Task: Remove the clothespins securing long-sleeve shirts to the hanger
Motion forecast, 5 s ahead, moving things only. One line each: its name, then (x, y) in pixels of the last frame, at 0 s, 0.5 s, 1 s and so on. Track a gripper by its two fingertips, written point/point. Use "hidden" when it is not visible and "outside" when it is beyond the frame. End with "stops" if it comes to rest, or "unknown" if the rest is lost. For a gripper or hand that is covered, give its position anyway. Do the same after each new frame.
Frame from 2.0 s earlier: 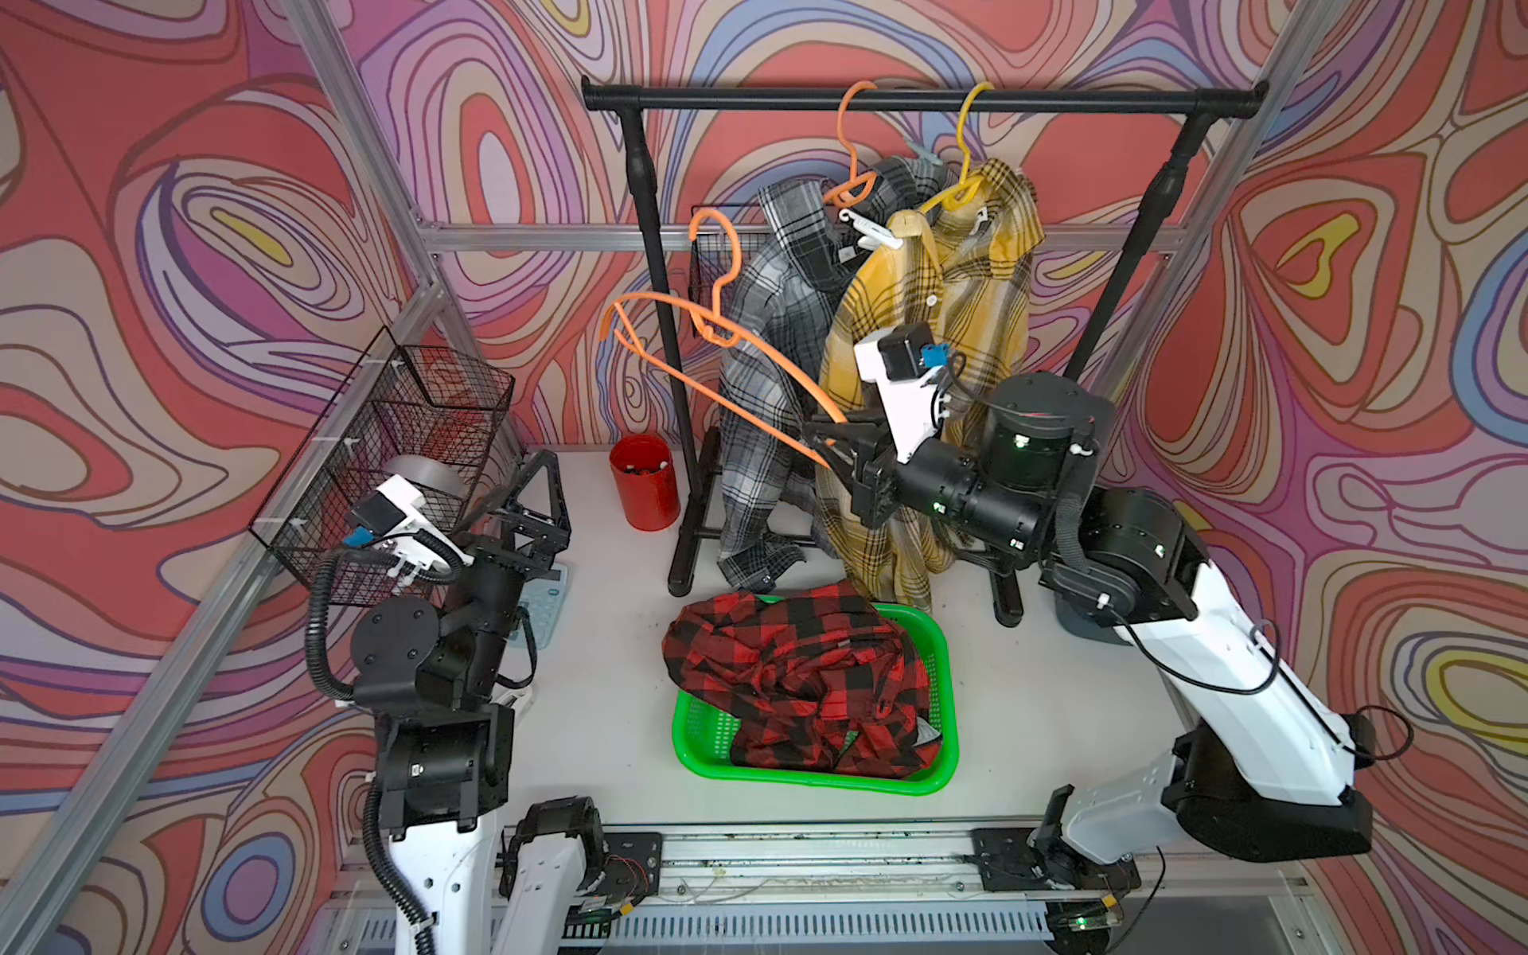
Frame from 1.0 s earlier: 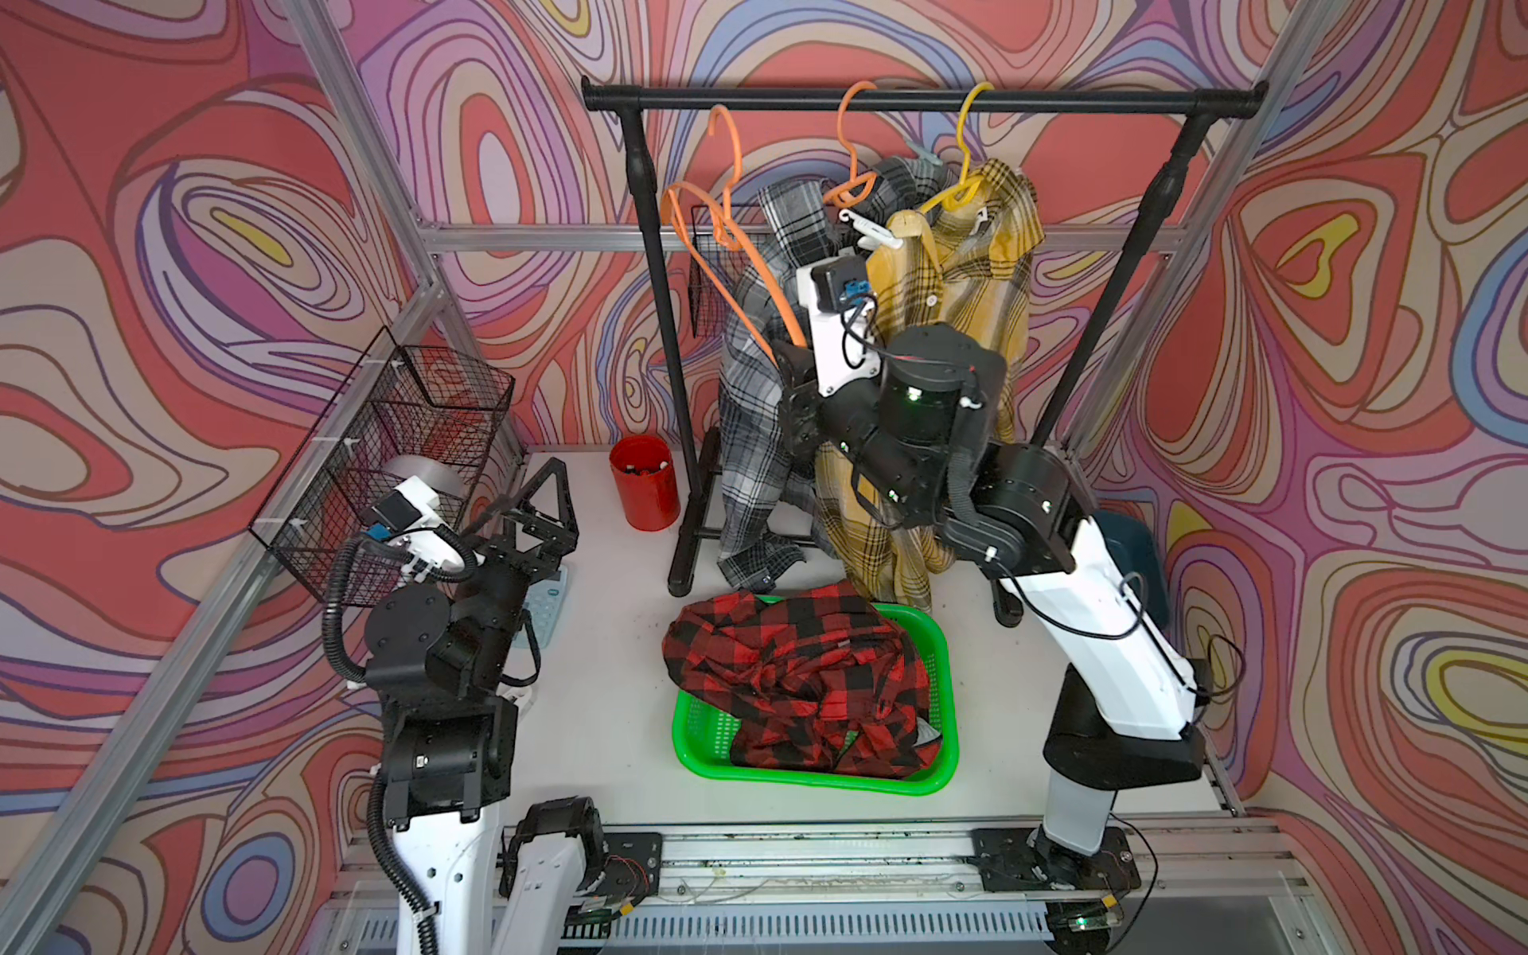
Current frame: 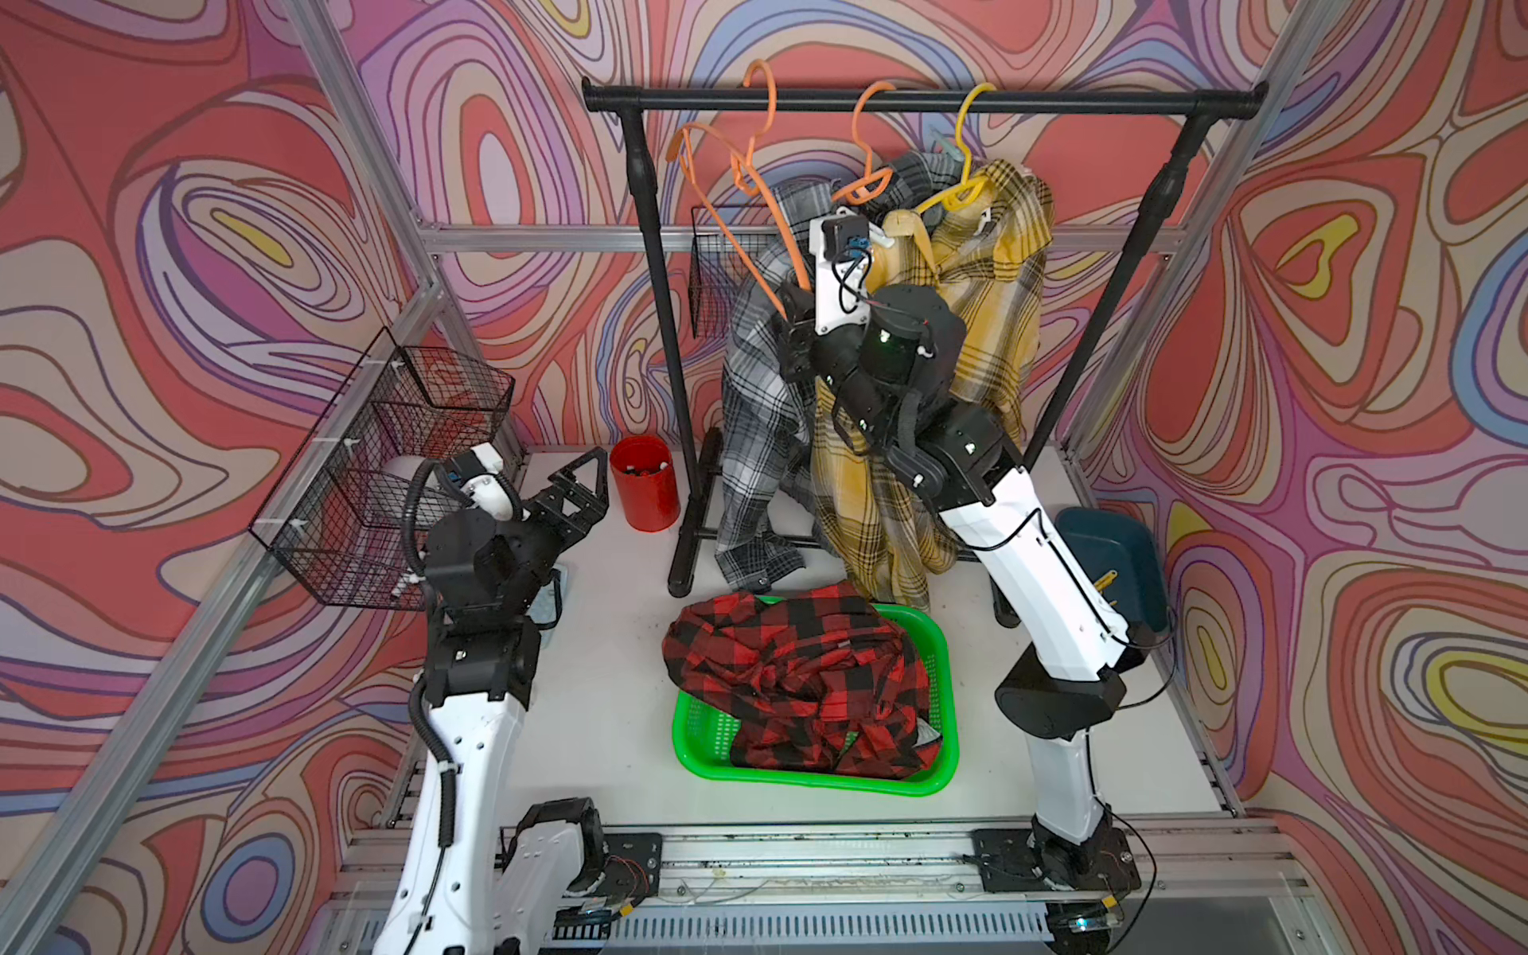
orange plastic hanger: (745, 201) (764, 191) (764, 196) (748, 210) (735, 223) (727, 229) (735, 227) (728, 229) (726, 232) (745, 232) (731, 232)
robot's left gripper: (561, 485)/(599, 455) (573, 478)/(613, 452) (578, 479)/(617, 453) (583, 479)/(622, 454) (583, 487)/(623, 462) (599, 518)/(638, 496) (683, 626)/(724, 610) (743, 667)/(787, 658) (746, 669)/(790, 658) (730, 608)/(782, 612) (670, 546)/(731, 549)
robot's right gripper: (786, 285)/(797, 283) (798, 276)/(808, 274) (795, 279)/(804, 278) (761, 296)/(771, 294) (720, 349)/(770, 335) (799, 443)/(848, 427) (816, 625)/(851, 620) (802, 657)/(835, 657) (800, 615)/(846, 612) (808, 501)/(867, 487) (762, 420)/(826, 400)

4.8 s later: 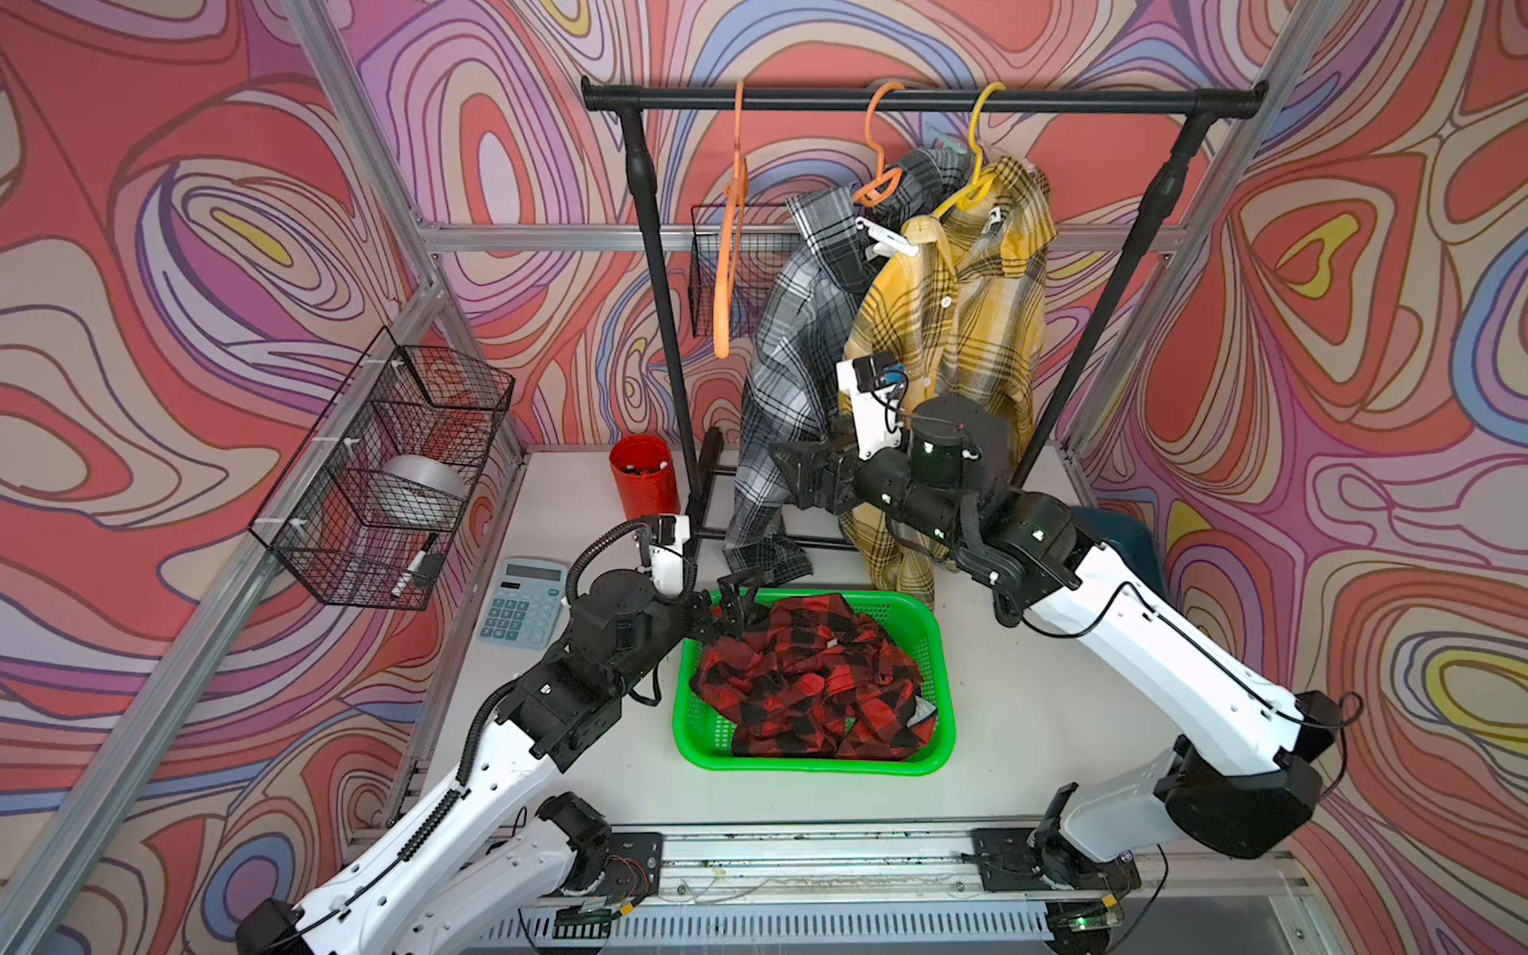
grey plaid shirt: (819, 358) (826, 358) (833, 358) (840, 358) (857, 353) (869, 356) (876, 358) (877, 358) stops
yellow plaid shirt: (943, 368) (949, 374) (955, 381) (962, 387) (964, 389) stops
robot's left gripper: (696, 560)/(755, 571) (671, 523)/(731, 522) (695, 505)/(750, 503) (733, 473)/(783, 472) (798, 461)/(843, 466) (855, 475)/(897, 484) (860, 479)/(902, 488) (861, 482)/(903, 491) (875, 479)/(917, 490) (876, 488)/(918, 499) (875, 497)/(917, 508)
robot's right gripper: (773, 447)/(833, 425) (759, 402)/(825, 386) (819, 382)/(887, 373) (875, 376)/(950, 370) (880, 351)/(955, 345) (855, 335)/(926, 331) (870, 393)/(932, 389) (779, 382)/(851, 366) (779, 344)/(856, 336) (827, 316)/(894, 314) (841, 315)/(887, 314)

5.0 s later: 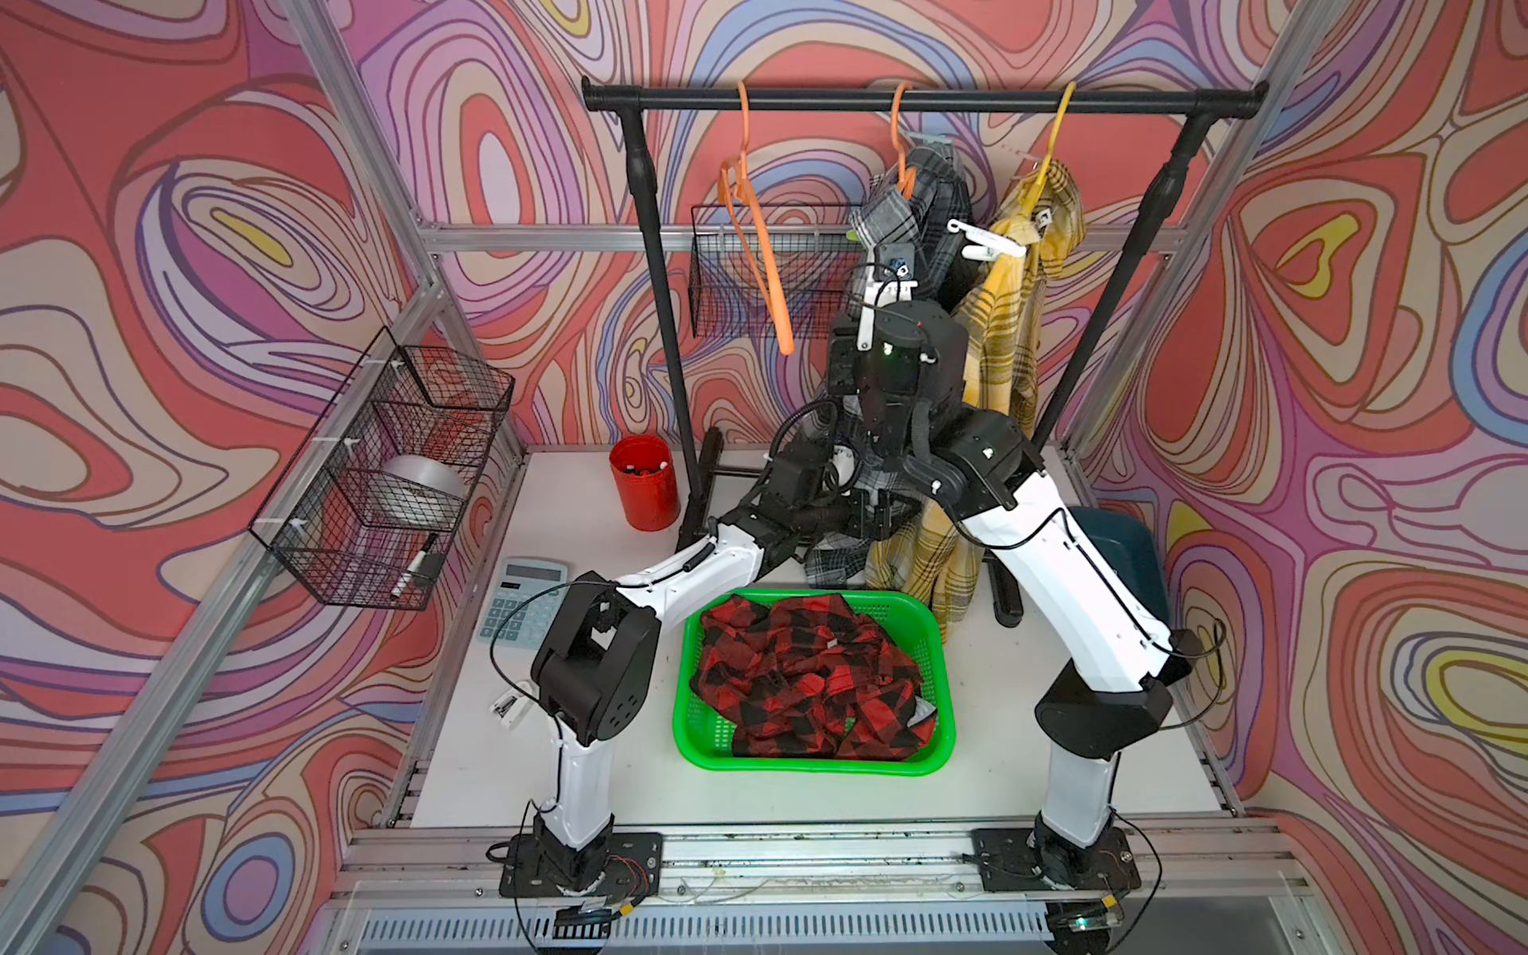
grey plaid shirt: (888, 361) (895, 362) (903, 363) (900, 363) (890, 364) (880, 367) (871, 370) (868, 370) (867, 370) (867, 401) (866, 425)
orange plastic hanger: (902, 215) (906, 215) (916, 215) (910, 215) (895, 212) (883, 207) (871, 202) (867, 196) (864, 191) (855, 272) (846, 339)
lime green clothespin: (855, 234) (863, 236) (881, 233) (886, 230) (877, 224) (866, 214) (855, 205) (858, 201) (864, 198) (859, 287) (856, 360)
pale teal clothespin: (926, 141) (921, 141) (915, 142) (893, 143) (869, 144) (850, 146) (830, 148) (814, 152) (800, 158) (787, 221) (774, 273)
robot's left gripper: (875, 497)/(917, 508) (874, 498)/(916, 508) (874, 502)/(916, 512) (863, 501)/(908, 513) (819, 490)/(868, 500) (797, 502)/(844, 511) (808, 530)/(847, 549) (779, 517)/(816, 542) (745, 504)/(783, 515) (721, 498)/(761, 503) (679, 511)/(724, 505)
robot's right gripper: (841, 315)/(887, 314) (856, 309)/(928, 308) (893, 290)/(933, 291) (898, 293)/(910, 293) (874, 286)/(886, 285) (864, 274)/(876, 271) (869, 258)/(882, 255) (865, 250)/(877, 247) (886, 259)/(898, 255) (872, 366)/(882, 362) (867, 426)/(876, 422)

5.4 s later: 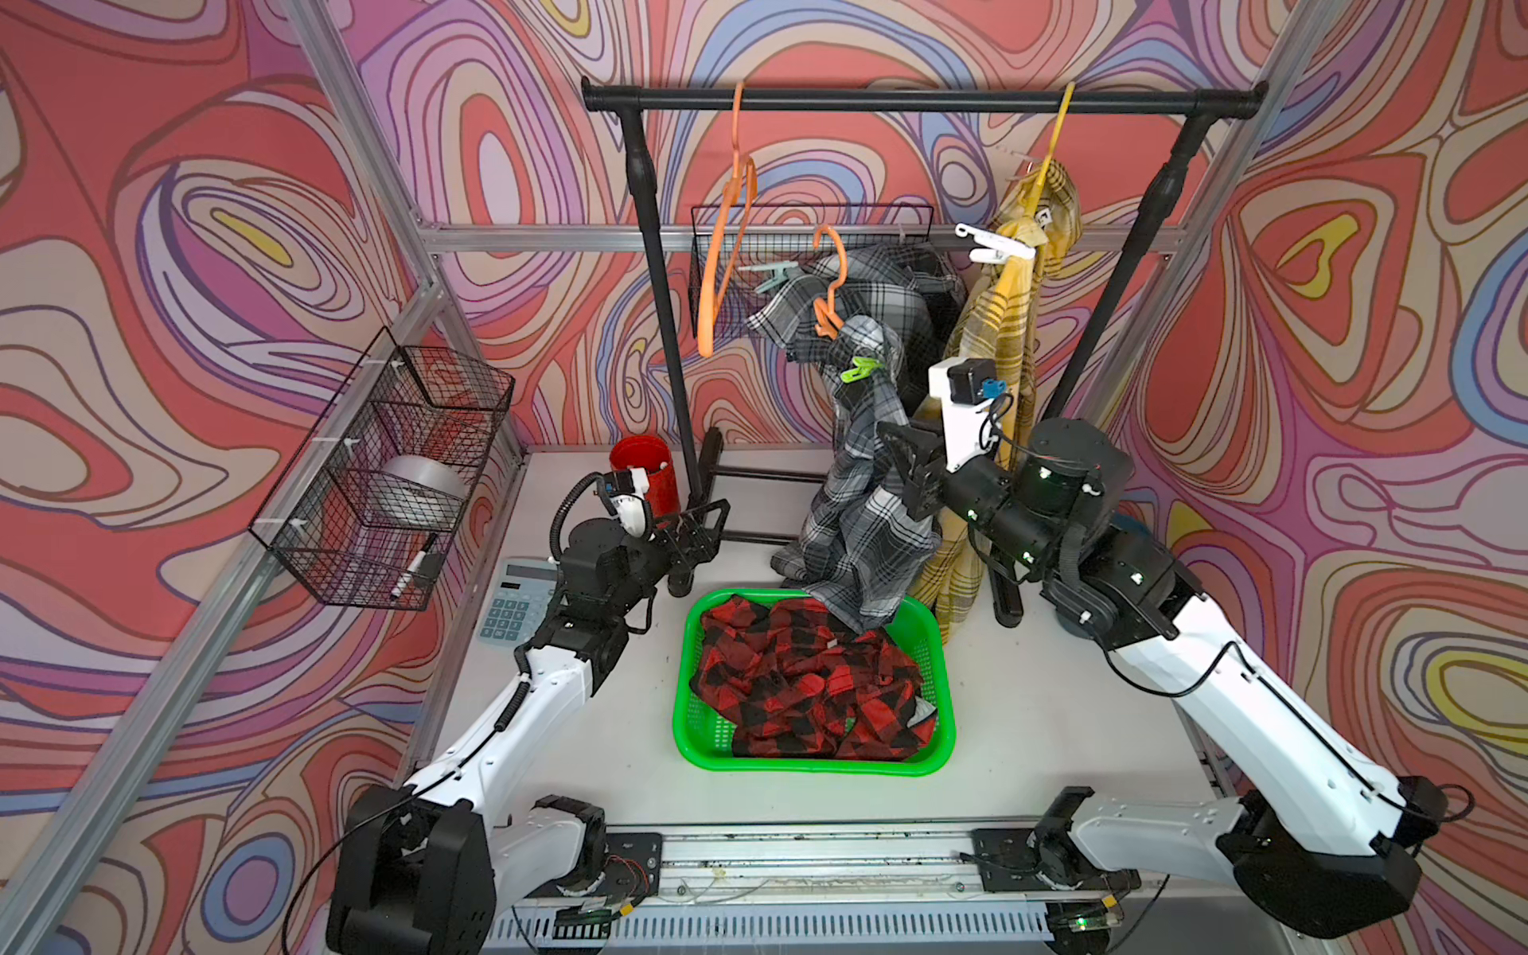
grey plaid shirt: (864, 425) (871, 442) (837, 468) (789, 522) (760, 497) (740, 477) (712, 428) (696, 368) (718, 448) (765, 540) (777, 566)
orange plastic hanger: (840, 346) (850, 380) (785, 465) (729, 484) (700, 448) (678, 423) (643, 354) (612, 261) (640, 344) (702, 440) (727, 463)
lime green clothespin: (859, 368) (881, 401) (824, 472) (774, 479) (766, 444) (750, 418) (724, 351) (724, 275) (735, 349) (772, 444) (788, 466)
pale teal clothespin: (766, 277) (771, 313) (697, 426) (631, 458) (591, 414) (561, 382) (506, 308) (429, 197) (484, 291) (592, 403) (630, 430)
robot's left gripper: (679, 515)/(723, 506) (678, 515)/(721, 505) (675, 522)/(718, 511) (655, 541)/(699, 526) (628, 521)/(671, 505) (680, 462)/(681, 462) (714, 438)/(715, 438) (761, 401)/(762, 402) (824, 489)/(825, 489) (790, 581)/(811, 589) (694, 592)/(746, 594)
robot's right gripper: (878, 427)/(887, 422) (905, 460)/(913, 454) (856, 524)/(862, 518) (820, 512)/(824, 505) (812, 487)/(816, 479) (798, 458)/(802, 449) (782, 394)/(784, 385) (782, 321)/(783, 310) (792, 385)/(793, 376) (820, 504)/(823, 496) (836, 495)/(840, 489)

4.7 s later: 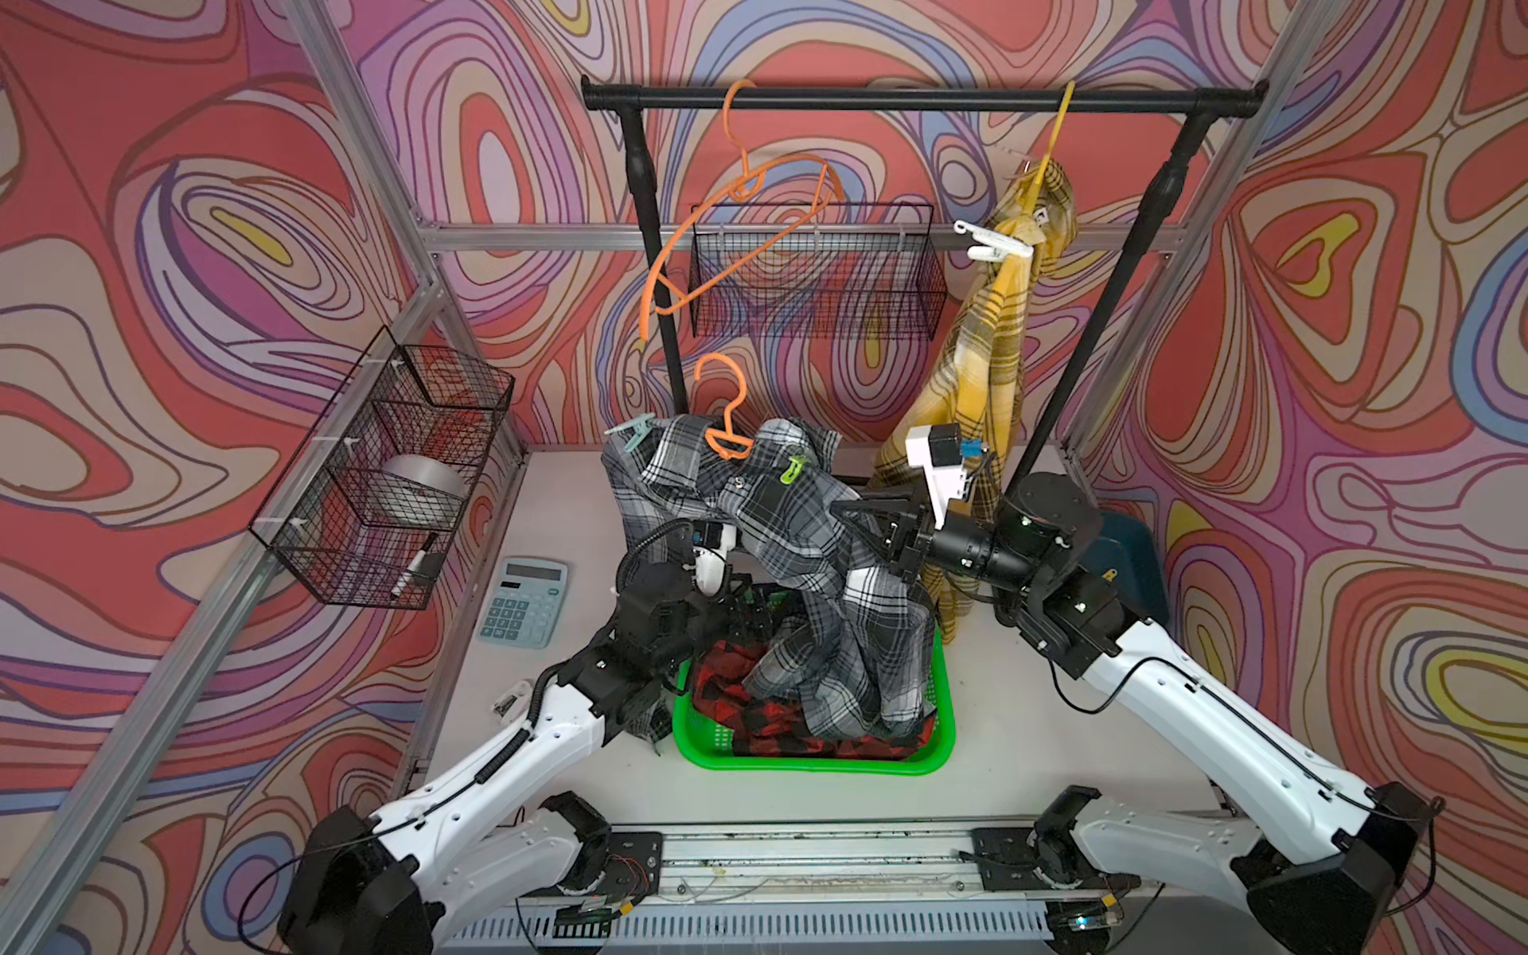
grey plaid shirt: (781, 568) (775, 564) (767, 560) (765, 556) (771, 576) (776, 597) (782, 614) stops
orange plastic hanger: (728, 466) (726, 462) (718, 456) (710, 455) (717, 485) (723, 515) (728, 541) stops
lime green clothespin: (790, 473) (786, 461) (782, 453) (779, 452) (783, 482) (787, 511) (790, 536) (788, 540) (788, 540) (786, 542) (790, 520)
pale teal clothespin: (630, 432) (630, 428) (617, 422) (604, 422) (615, 456) (626, 491) (637, 520) (645, 530) hidden hidden hidden
robot's left gripper: (754, 579)/(794, 588) (651, 609)/(709, 601) (669, 604)/(694, 599) (701, 554)/(702, 554) (792, 559)/(793, 559) (776, 632)/(796, 635) (717, 627)/(756, 632) (687, 525)/(731, 534) (704, 515)/(741, 517) (738, 494)/(747, 495) (736, 492)/(737, 493)
robot's right gripper: (832, 506)/(835, 500) (828, 492)/(831, 486) (822, 486)/(824, 480) (814, 478)/(816, 472) (813, 463)/(813, 457) (827, 556)/(827, 550) (828, 567)/(830, 561) (827, 566)/(830, 561) (827, 566)/(829, 561) (824, 570)/(826, 565) (834, 561)/(849, 530)

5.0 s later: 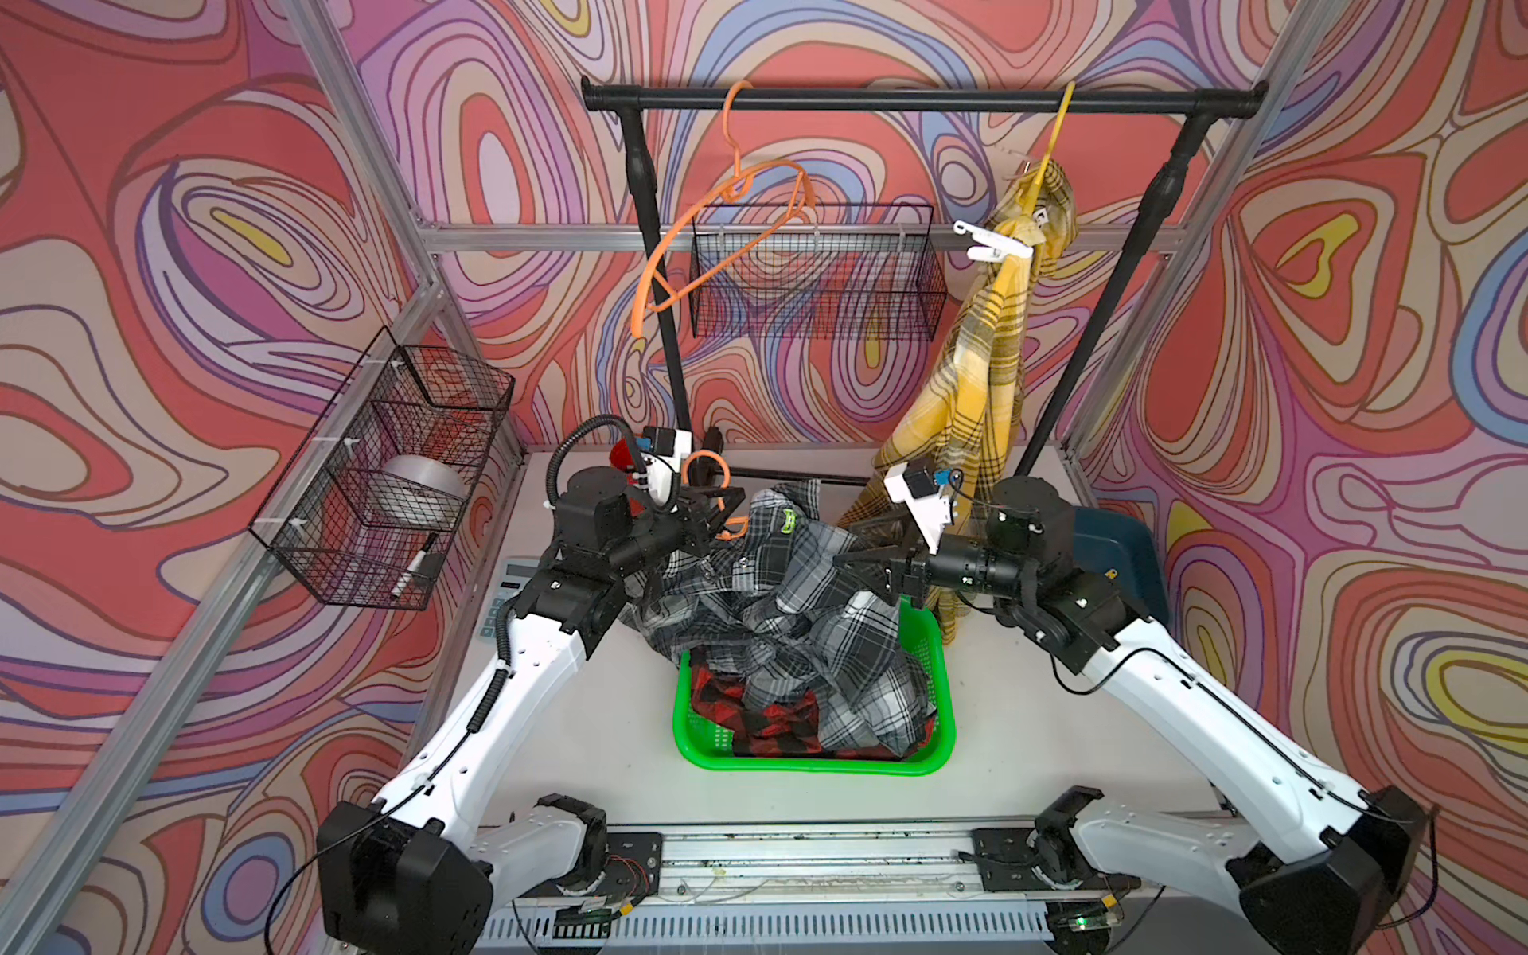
robot's left gripper: (736, 492)/(737, 493) (746, 501)/(746, 502) (755, 505)/(756, 506) (754, 512)/(755, 512) (754, 514)/(755, 514) (755, 514)/(755, 514) (755, 515)/(756, 515) (755, 517)/(755, 517) (754, 518)/(754, 519) (753, 511)/(754, 511) (749, 505)/(749, 506)
robot's right gripper: (834, 561)/(849, 530) (814, 558)/(823, 521) (801, 557)/(810, 519) (801, 553)/(812, 514) (799, 551)/(811, 513) (788, 552)/(796, 520) (790, 534)/(794, 521) (797, 519)/(798, 516) (823, 502)/(824, 499) (957, 525)/(961, 525) (1089, 531)/(1092, 532)

